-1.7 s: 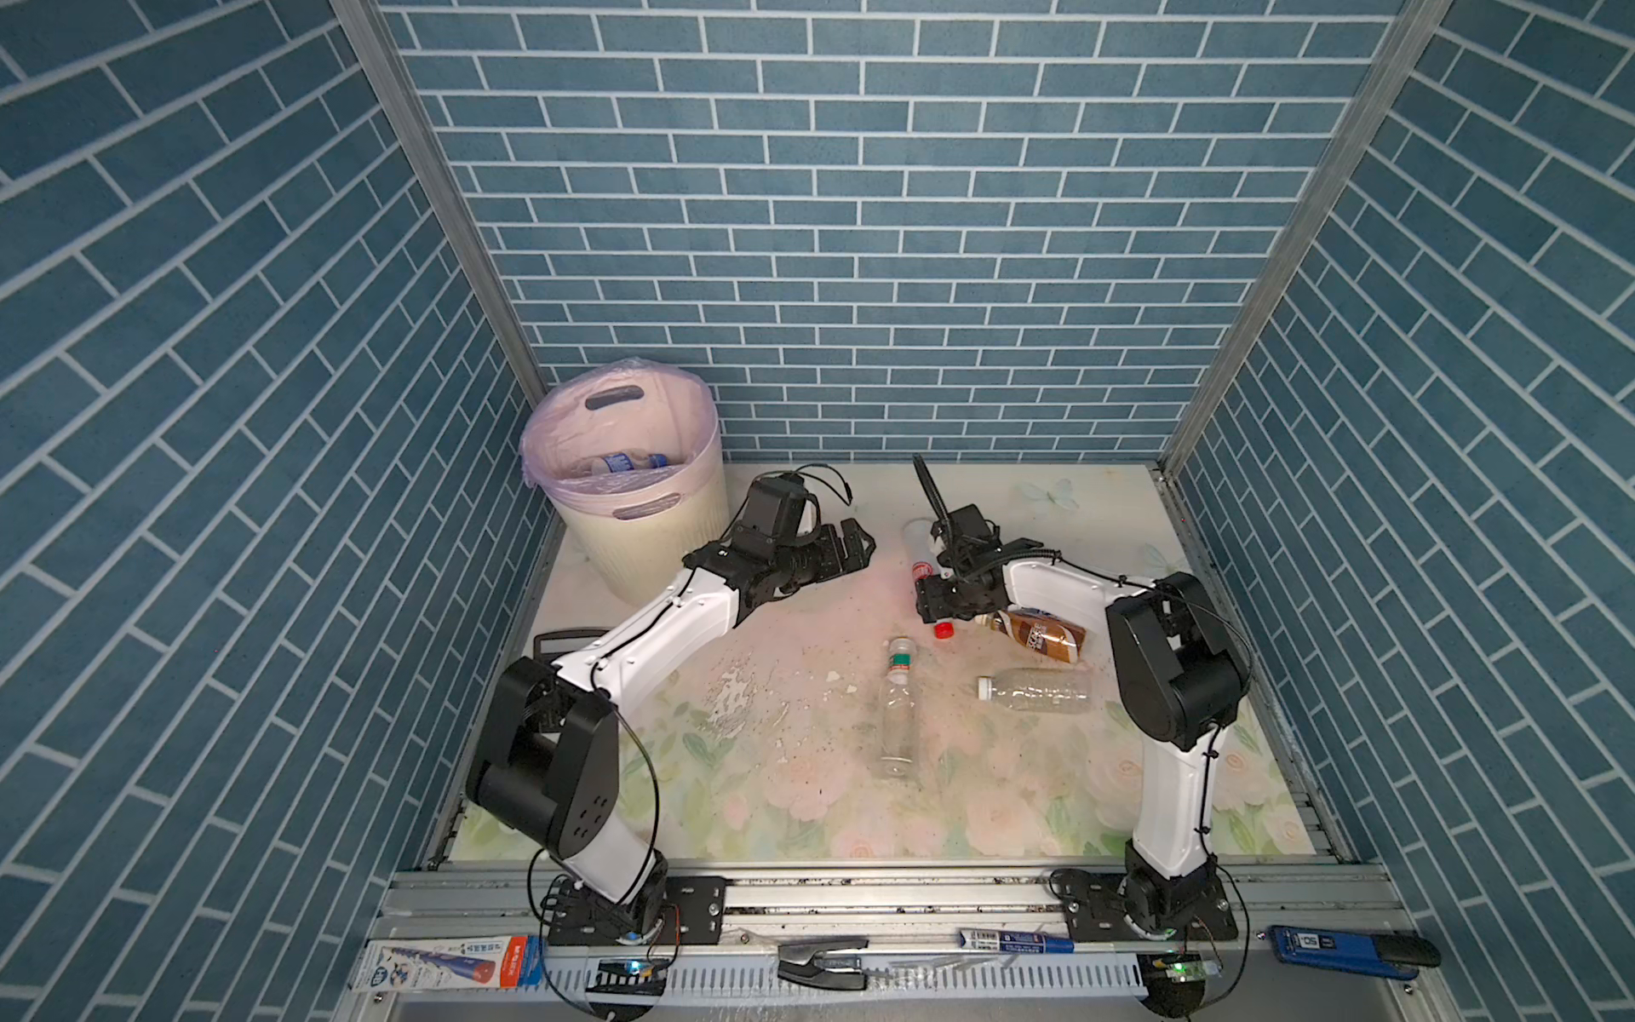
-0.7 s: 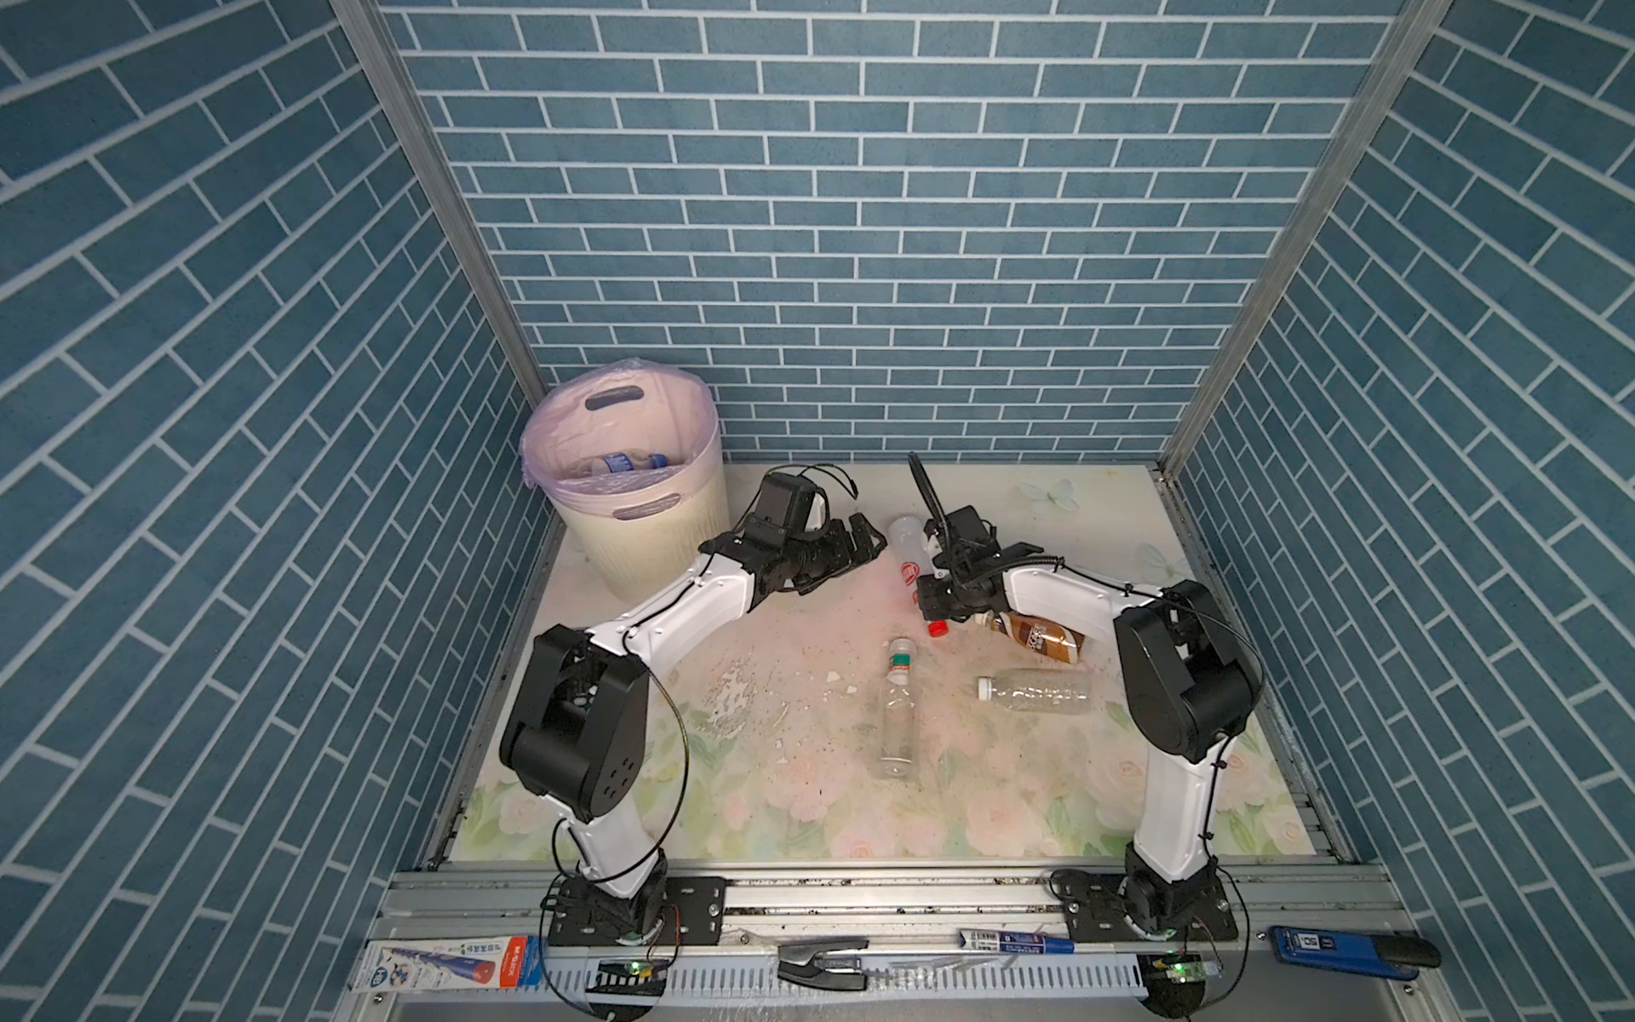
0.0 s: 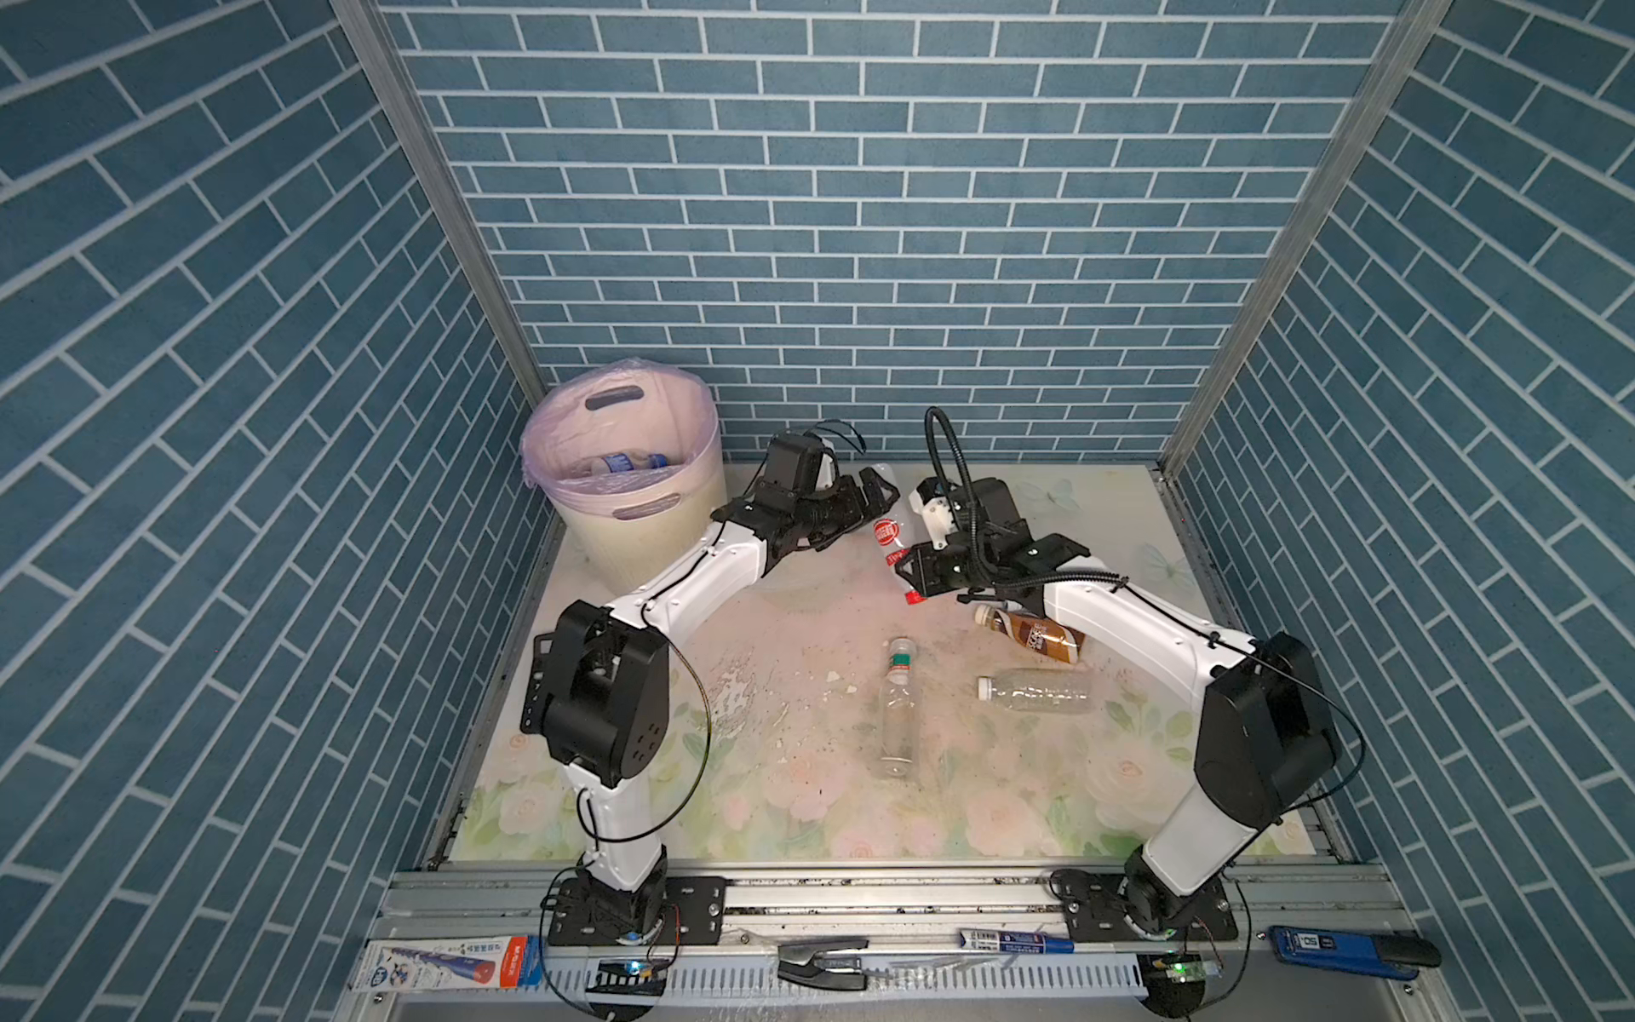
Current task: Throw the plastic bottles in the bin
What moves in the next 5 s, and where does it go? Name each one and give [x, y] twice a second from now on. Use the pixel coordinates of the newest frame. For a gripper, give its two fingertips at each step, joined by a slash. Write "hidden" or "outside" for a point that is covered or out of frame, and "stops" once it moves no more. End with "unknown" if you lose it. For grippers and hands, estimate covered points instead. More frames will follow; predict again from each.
red-label bottle with red cap: [892, 534] [879, 536] [866, 528] [823, 475] [735, 387] [604, 250] [635, 412] hidden hidden hidden hidden
robot's left gripper: [851, 520]/[896, 493] [859, 507]/[888, 489] [854, 499]/[874, 485] [811, 451]/[834, 439] [713, 336]/[748, 331] [577, 201]/[634, 207] [568, 353]/[642, 344] [613, 323]/[691, 316] [749, 447]/[809, 438] [781, 555]/[832, 535] [808, 597]/[849, 566]
robot's right gripper: [897, 568]/[909, 565] [884, 569]/[896, 565] [873, 569]/[900, 560] [870, 549]/[916, 530] [840, 482]/[887, 450] [800, 470]/[844, 431] [798, 476]/[842, 438] [801, 487]/[845, 450] [861, 513]/[915, 496] [904, 603]/[963, 599] [881, 639]/[933, 637]

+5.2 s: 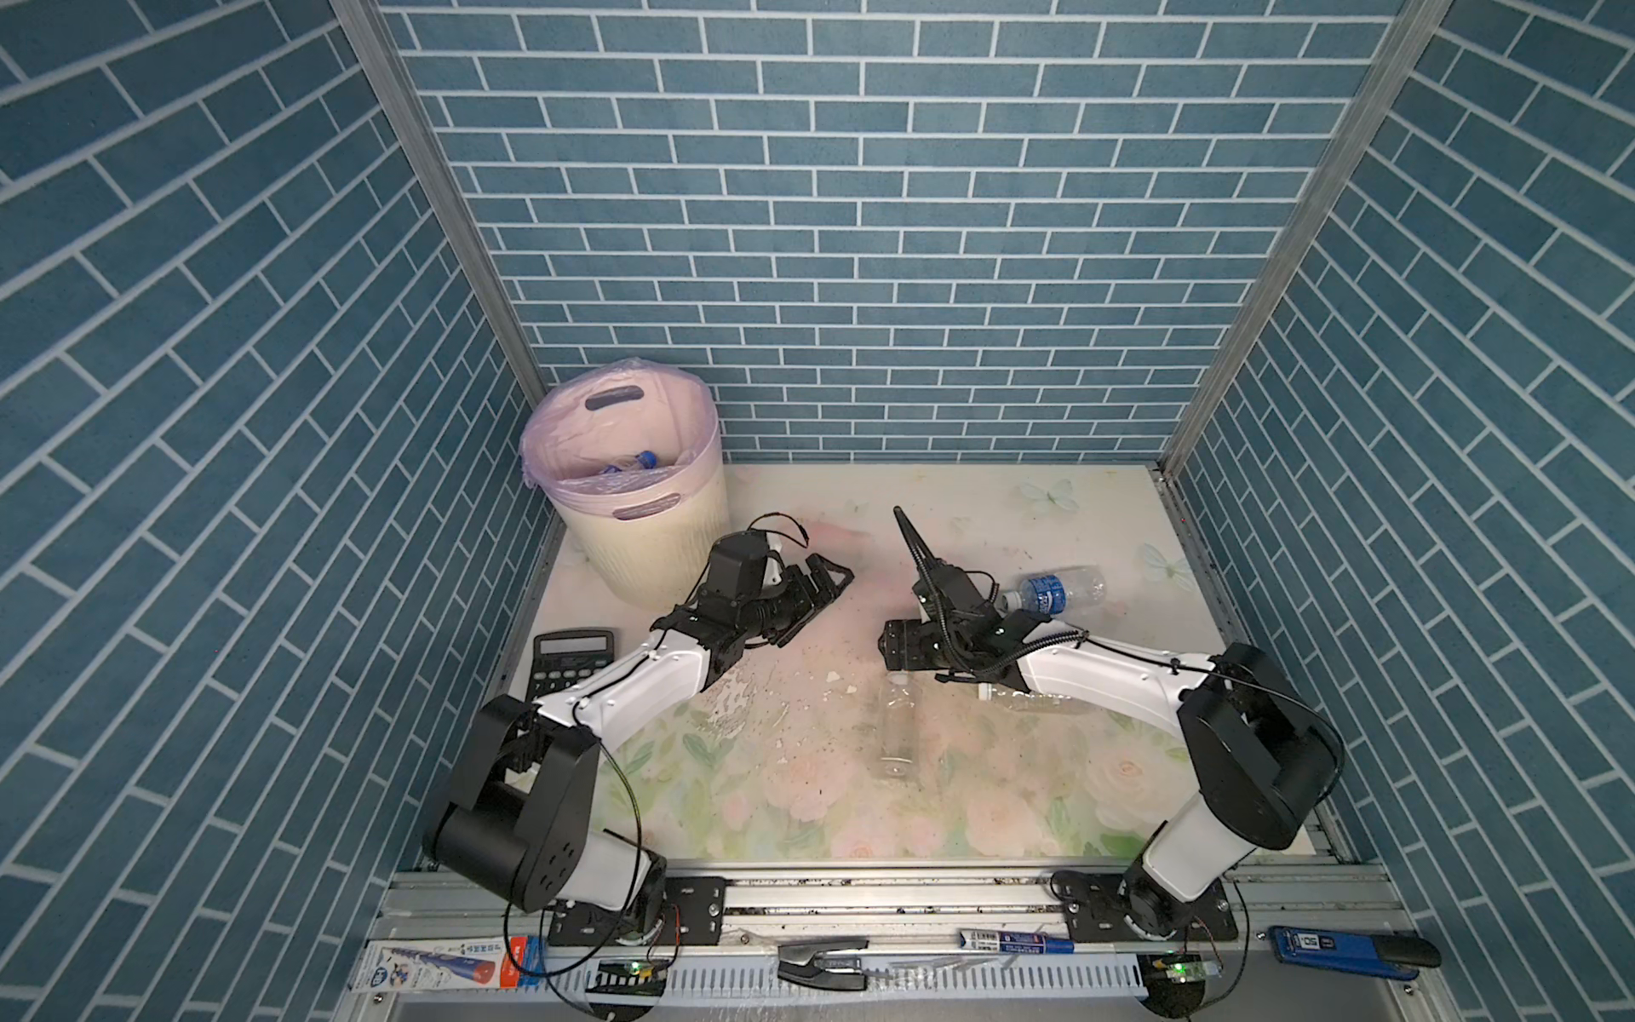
clear bottle with green neck label: [899, 710] [899, 710] [922, 721] [912, 660] [904, 575] [894, 557] [871, 562] [871, 562] [869, 560] [861, 570] [838, 510]
robot's left gripper: [815, 610]/[852, 575] [821, 614]/[854, 576] [822, 616]/[853, 576] [822, 614]/[852, 572] [849, 608]/[876, 570] [862, 599]/[884, 564] [867, 601]/[885, 571] [872, 592]/[885, 572] [869, 596]/[882, 576] [859, 596]/[876, 580] [839, 573]/[861, 564]
robot's right gripper: [880, 644]/[928, 643] [881, 659]/[924, 658] [887, 661]/[909, 661] [884, 594]/[905, 596] [885, 513]/[906, 517] [873, 493]/[893, 498] [849, 495]/[869, 501] [846, 494]/[865, 500] [842, 492]/[869, 501] [843, 480]/[892, 497] [884, 449]/[933, 458]

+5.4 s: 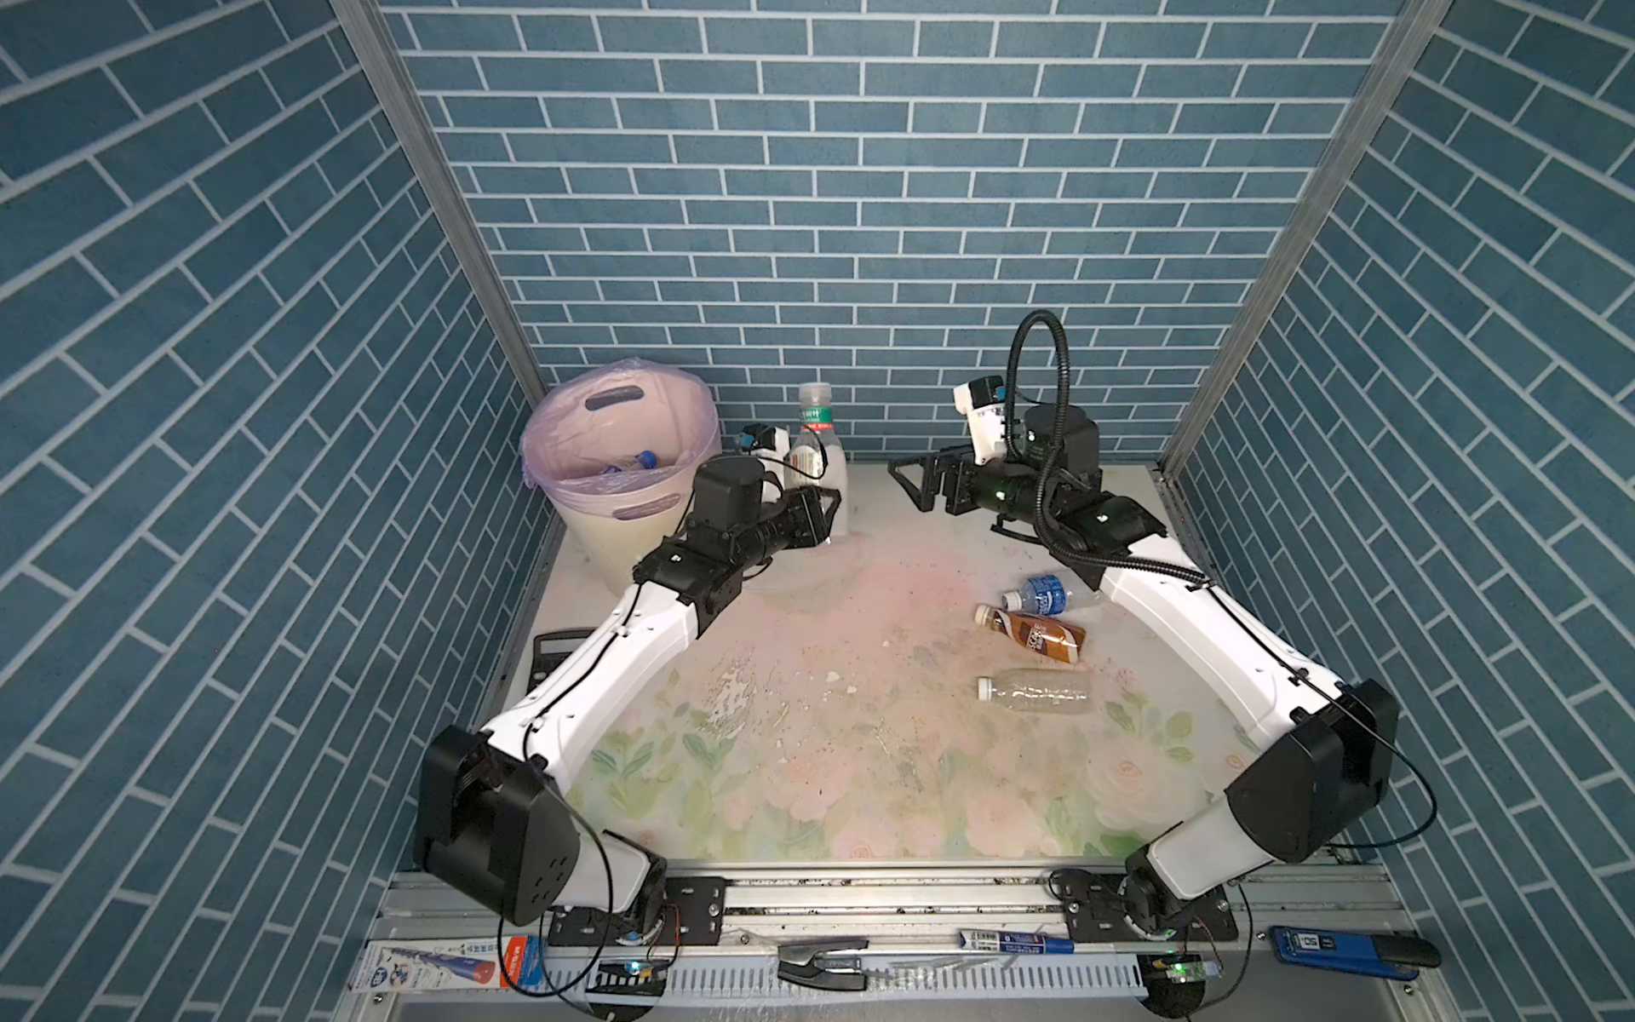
robot's left gripper: [812, 500]/[838, 496] [727, 371]/[764, 373] [595, 267]/[643, 267] [600, 410]/[671, 393] [672, 420]/[742, 411] [793, 473]/[856, 472] [904, 542]/[960, 545] [906, 551]/[962, 555] stops
robot's right gripper: [890, 465]/[938, 454] [861, 477]/[900, 441] [850, 454]/[890, 414] [840, 454]/[880, 419] [848, 448]/[894, 421] [951, 462]/[1011, 461] [1058, 545]/[1120, 568] [1075, 563]/[1123, 603] [1066, 570]/[1109, 614] [1055, 572]/[1091, 613] [1052, 562]/[1080, 599]

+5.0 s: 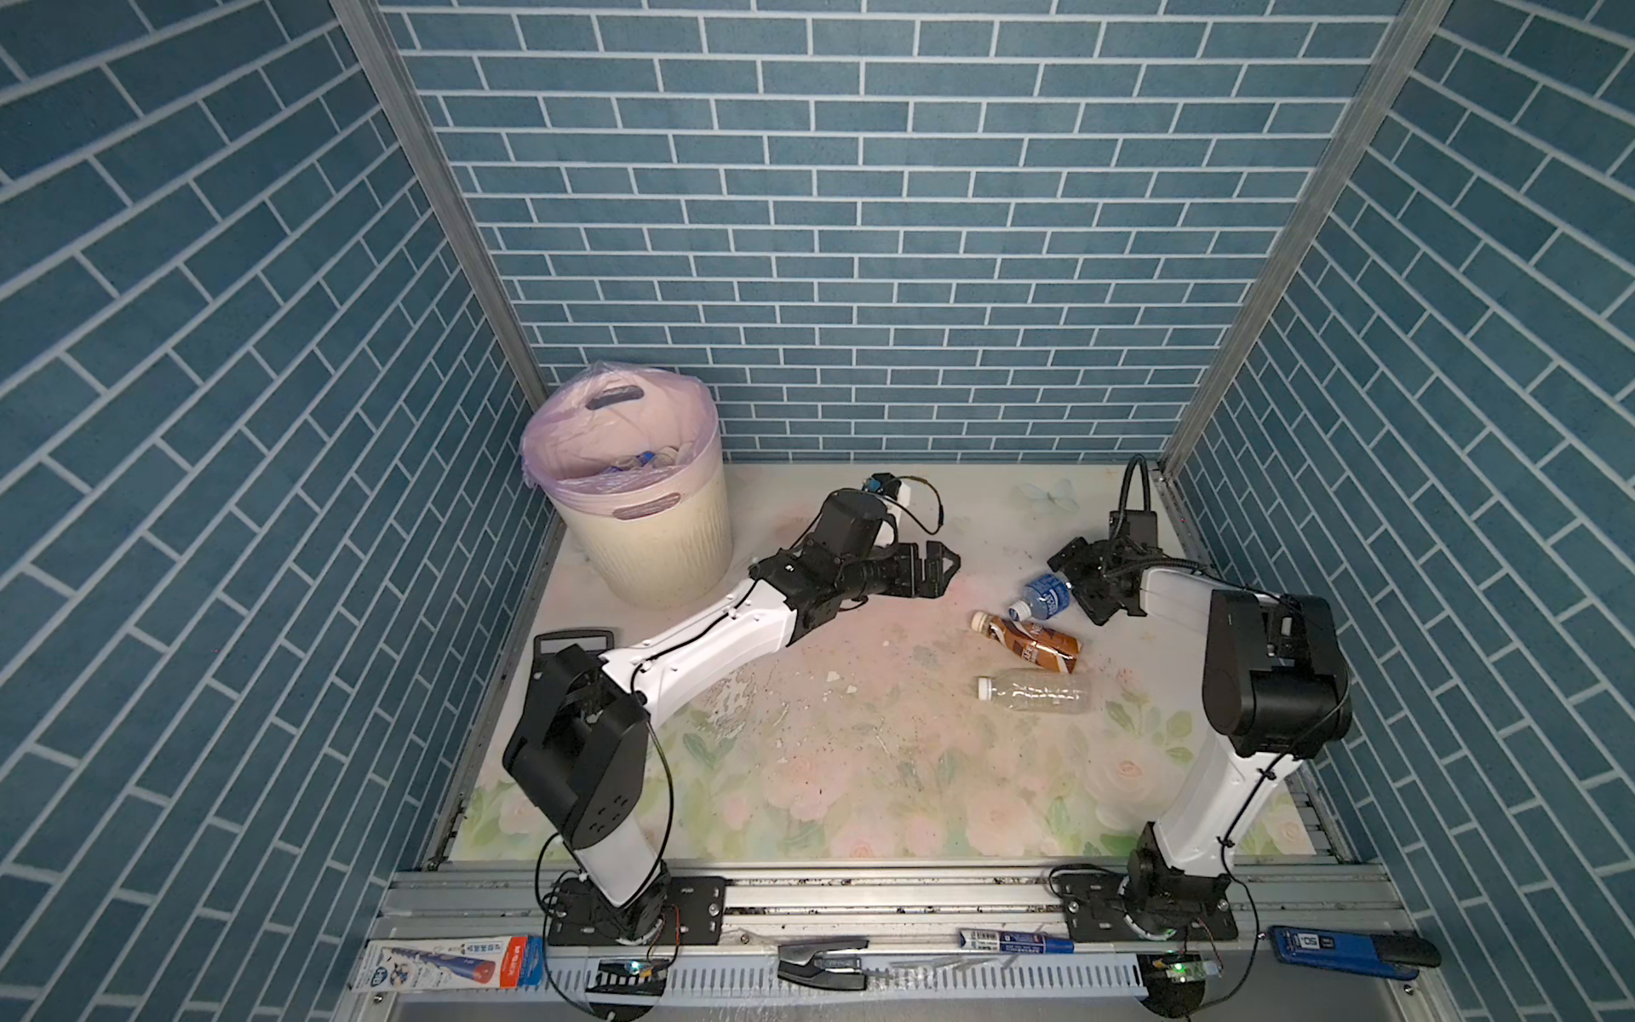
blue-label water bottle: [1055, 590] [1054, 588] [1053, 586] [1054, 584] [1056, 582] [1058, 580] [1060, 570] [1068, 562] [1068, 557] [1026, 524] [978, 514]
robot's left gripper: [903, 559]/[959, 563] [901, 562]/[958, 566] [901, 562]/[957, 566] [899, 565]/[955, 569] [896, 567]/[953, 571] [896, 566]/[952, 570] [894, 568]/[950, 572] [894, 568]/[950, 571] [894, 567]/[951, 571] [918, 545]/[974, 546] [913, 529]/[964, 521]
robot's right gripper: [1052, 562]/[1080, 599] [1053, 558]/[1077, 592] [1054, 556]/[1072, 585] [1055, 555]/[1071, 584] [1059, 555]/[1075, 583] [1060, 552]/[1075, 579] [1064, 541]/[1079, 569] [1073, 532]/[1087, 560] [1070, 527]/[1084, 554] [1025, 478]/[1043, 500] [969, 468]/[987, 485]

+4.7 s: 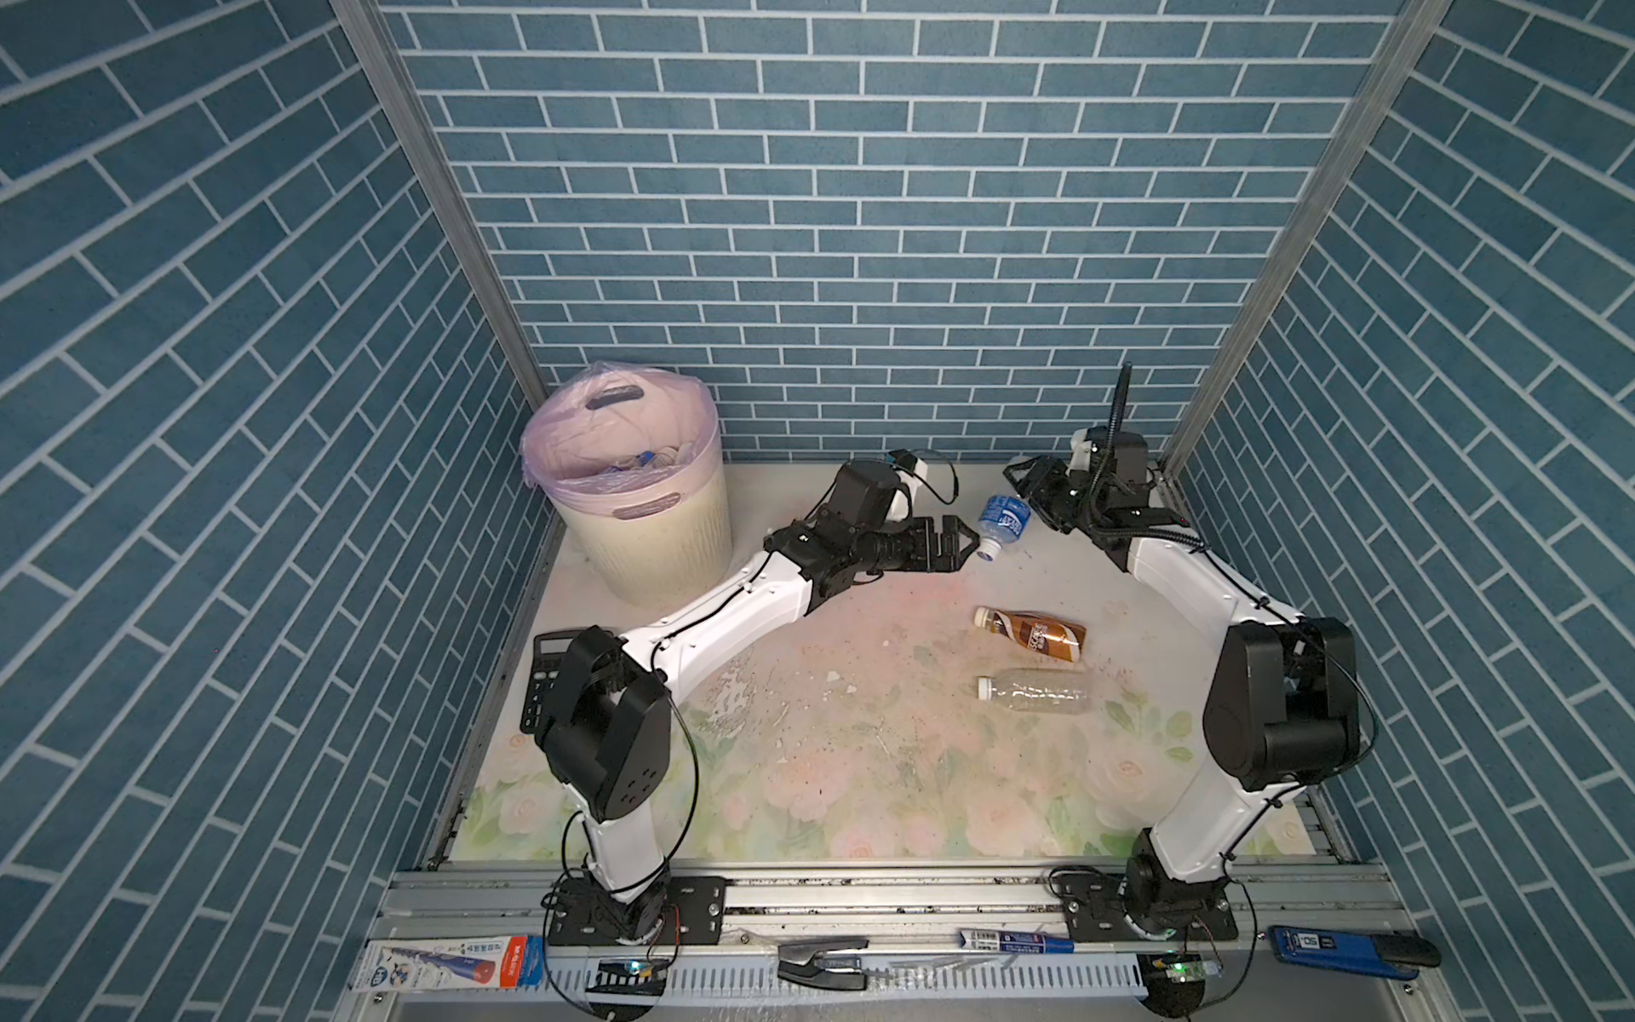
blue-label water bottle: [1012, 514] [976, 511] [968, 504] [950, 500] [906, 492] [787, 414] [657, 347] [620, 372] [651, 450] stops
robot's left gripper: [922, 541]/[977, 540] [918, 528]/[968, 518] [932, 521]/[974, 510] [940, 518]/[971, 510] [890, 516]/[921, 506] [779, 438]/[814, 426] [616, 323]/[664, 308] [608, 432]/[664, 398] [684, 397]/[750, 381] [857, 484]/[917, 492] [899, 533]/[954, 534]
robot's right gripper: [1006, 471]/[1024, 491] [961, 462]/[979, 479] [952, 454]/[968, 471] [945, 454]/[963, 472] [944, 433]/[976, 460] [894, 415]/[936, 417] [818, 438]/[863, 408] [818, 448]/[865, 419] [850, 442]/[903, 422] [1004, 504]/[1066, 513] [1035, 612]/[1101, 617]

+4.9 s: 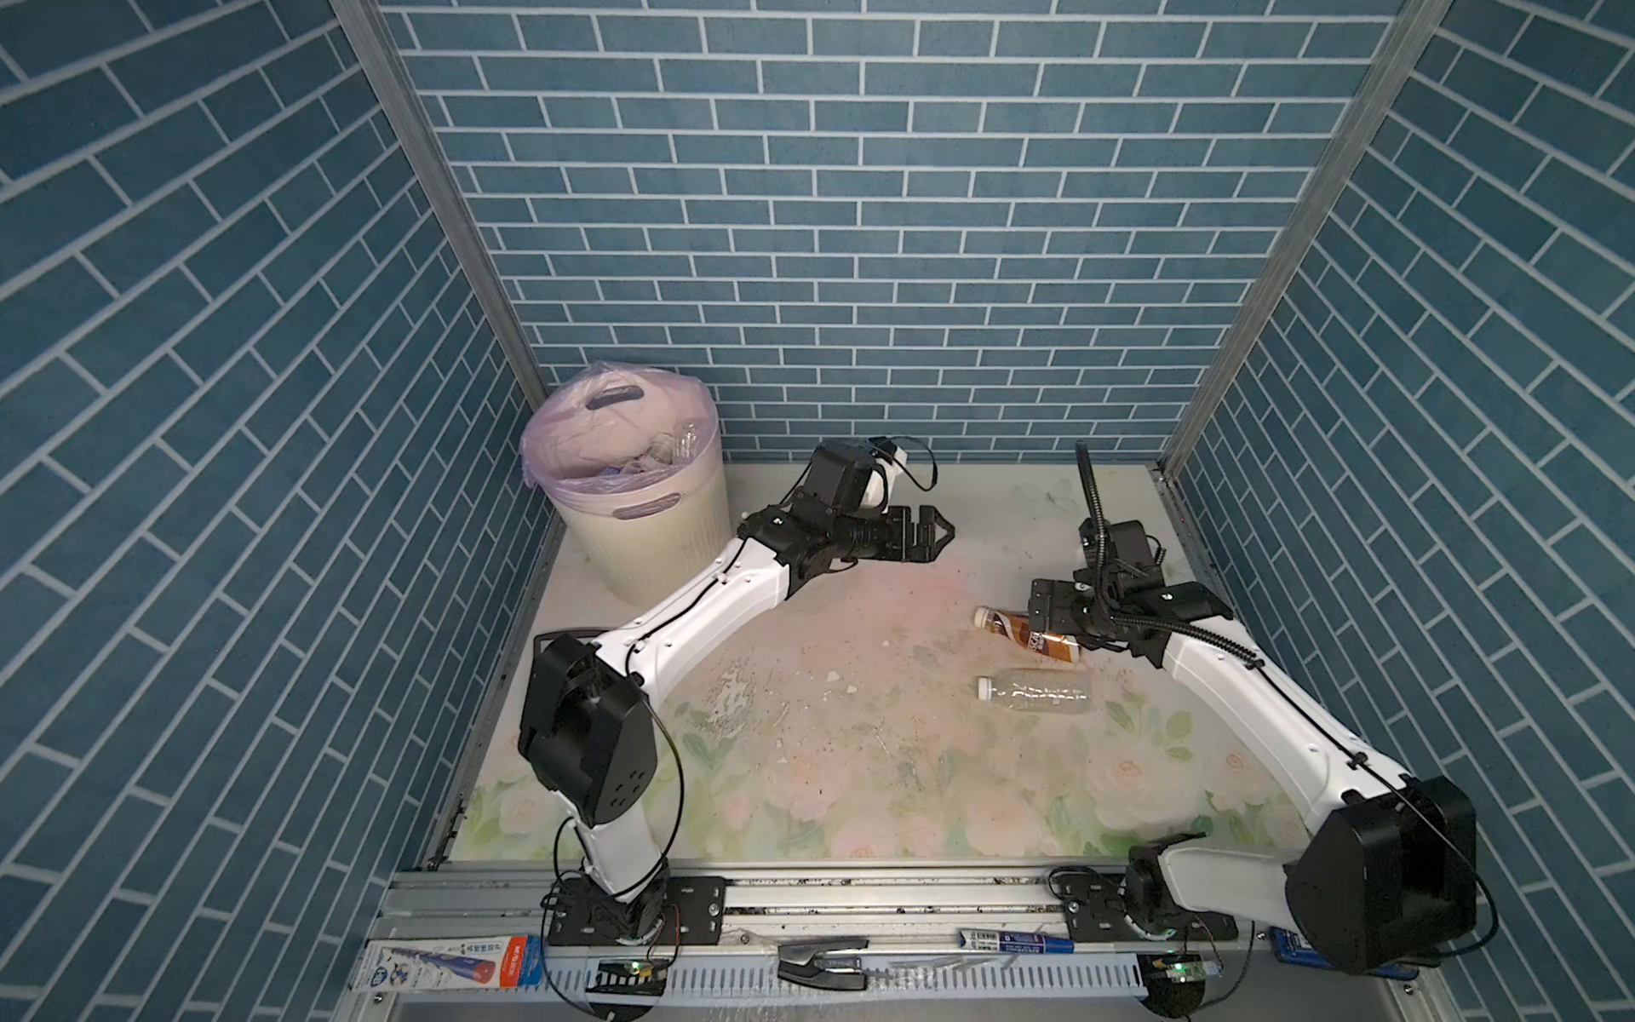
brown drink bottle: [1035, 634] [1035, 634] [1035, 634] hidden hidden hidden [1023, 601] [1012, 582] [995, 547] [951, 516] [938, 519]
robot's left gripper: [898, 531]/[953, 532] [900, 546]/[954, 545] [893, 547]/[945, 545] [879, 547]/[929, 540] [877, 544]/[926, 535] [876, 545]/[926, 536] [876, 545]/[926, 536] [876, 546]/[925, 536] [861, 550]/[906, 530] [884, 533]/[916, 501] [904, 497]/[931, 475]
robot's right gripper: [1033, 605]/[1098, 612] [1037, 652]/[1100, 642] [1026, 642]/[1081, 614] [1026, 649]/[1077, 622] [1026, 646]/[1064, 629] [1020, 645]/[1067, 630] [996, 620]/[1053, 616] [1004, 613]/[1035, 612] [980, 576]/[1009, 576] [936, 560]/[960, 557] [923, 558]/[945, 553]

